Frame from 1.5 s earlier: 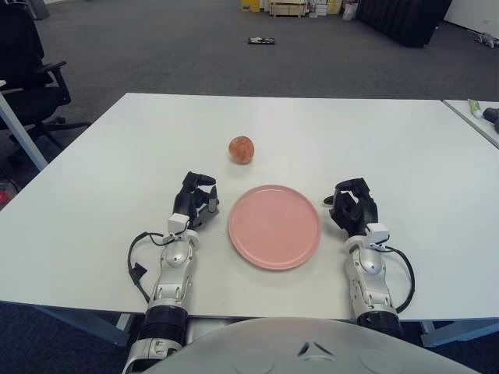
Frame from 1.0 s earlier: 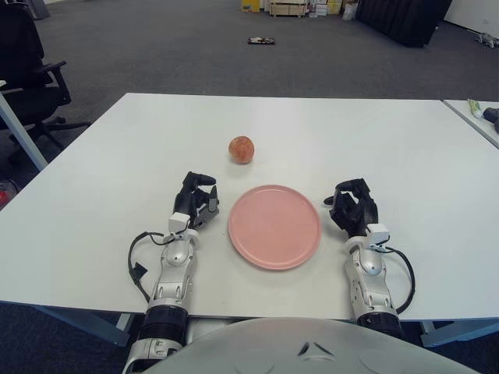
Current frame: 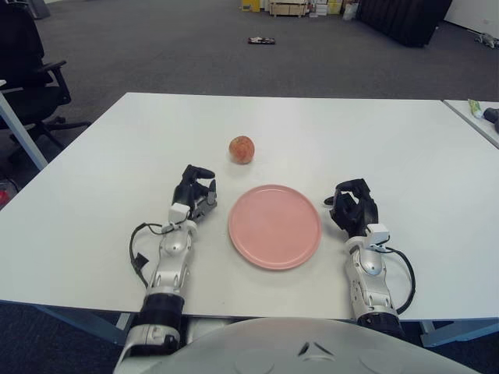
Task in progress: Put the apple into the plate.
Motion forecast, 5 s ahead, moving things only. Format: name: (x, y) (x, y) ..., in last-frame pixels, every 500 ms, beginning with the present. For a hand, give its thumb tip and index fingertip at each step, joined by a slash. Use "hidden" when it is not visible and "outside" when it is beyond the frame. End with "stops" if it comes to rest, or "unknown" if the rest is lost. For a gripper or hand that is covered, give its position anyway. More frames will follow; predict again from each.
left robot hand: (214, 180)/(214, 175) (205, 150)/(204, 144) (196, 119)/(194, 112) (220, 114)/(210, 83) (240, 122)/(230, 75) (252, 134)/(248, 84) (259, 146)/(255, 99) (256, 158)/(251, 116) (253, 170)/(247, 133) (251, 165)/(242, 132) (250, 163)/(240, 132)
right robot hand: (337, 190)/(336, 187) (337, 189)/(336, 185) (338, 187)/(337, 184) (338, 187)/(337, 184) (339, 187)/(338, 184) (340, 187)/(339, 184) (341, 189)/(341, 185) (344, 191)/(343, 187) (346, 192)/(345, 189) (348, 195)/(347, 192) (350, 197)/(350, 194)

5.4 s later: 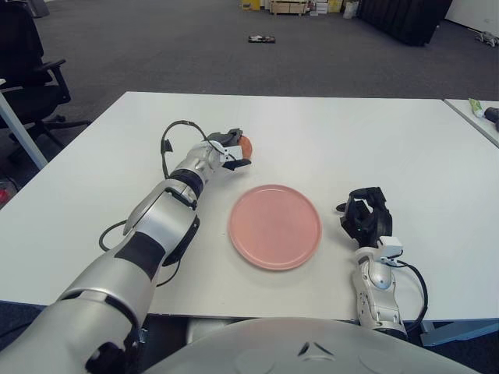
red apple: (239, 149) (239, 157) (240, 162) (240, 163) (240, 163) (241, 164) (239, 163) (236, 163) (232, 163) (229, 162) (227, 161)
left robot hand: (250, 162)/(242, 132) (252, 161)/(244, 139) (252, 166)/(245, 145) (253, 168)/(246, 147) (253, 170)/(247, 149) (252, 175)/(250, 151) (246, 177)/(251, 154) (240, 179)/(251, 157) (237, 178)/(244, 155) (238, 175)/(239, 152) (238, 171)/(235, 150)
right robot hand: (350, 197)/(350, 194) (349, 197)/(349, 194) (350, 197)/(350, 194) (350, 197)/(350, 194) (350, 197)/(350, 194) (351, 198)/(351, 194) (353, 199)/(353, 196) (356, 202)/(356, 198) (358, 203)/(358, 199) stops

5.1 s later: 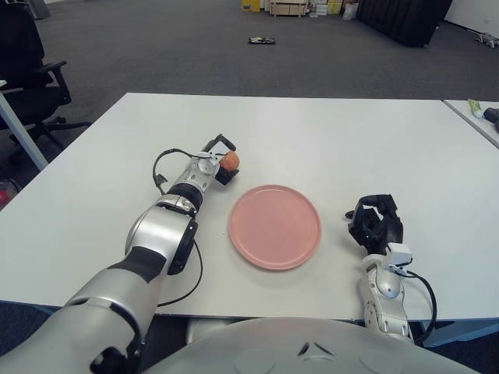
red apple: (227, 161) (229, 155) (231, 149) (240, 125) (254, 116) (272, 159) (275, 202) (273, 219) stops
left robot hand: (238, 171)/(235, 150) (239, 166)/(239, 143) (241, 161)/(242, 137) (250, 141)/(255, 114) (262, 135)/(272, 106) (273, 180)/(292, 159) (267, 221)/(294, 210) (261, 235)/(291, 232) (261, 235)/(291, 234) (262, 237)/(297, 231) (265, 239)/(305, 226)
right robot hand: (360, 203)/(359, 200) (360, 202)/(360, 199) (360, 201)/(360, 197) (357, 199)/(358, 196) (356, 198)/(357, 195) stops

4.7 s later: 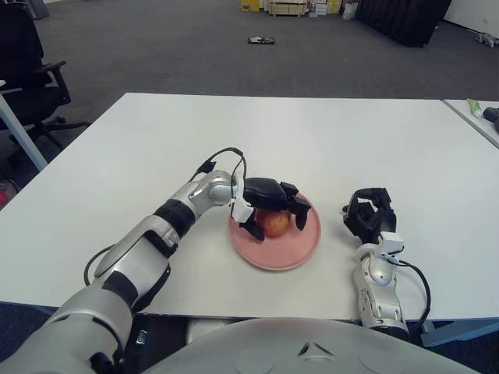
red apple: (273, 219) (272, 220) (271, 221) (271, 220) (274, 215) (277, 217) (280, 221) (282, 224) stops
left robot hand: (263, 239)/(301, 229) (267, 239)/(308, 223) (271, 239)/(316, 217) (274, 235)/(321, 205) (263, 195)/(301, 155) (240, 163)/(261, 118) (225, 158)/(236, 124) (217, 162)/(224, 148) (227, 166)/(230, 157) (231, 168)/(231, 161) (227, 168)/(226, 162)
right robot hand: (354, 196)/(356, 192) (353, 196)/(355, 192) (353, 196)/(354, 192) (353, 196)/(355, 193) (354, 196)/(356, 193) (355, 196)/(356, 193) (355, 195)/(355, 192) (353, 194)/(353, 191) (350, 193)/(350, 190) (347, 192)/(347, 189) (345, 191)/(345, 188)

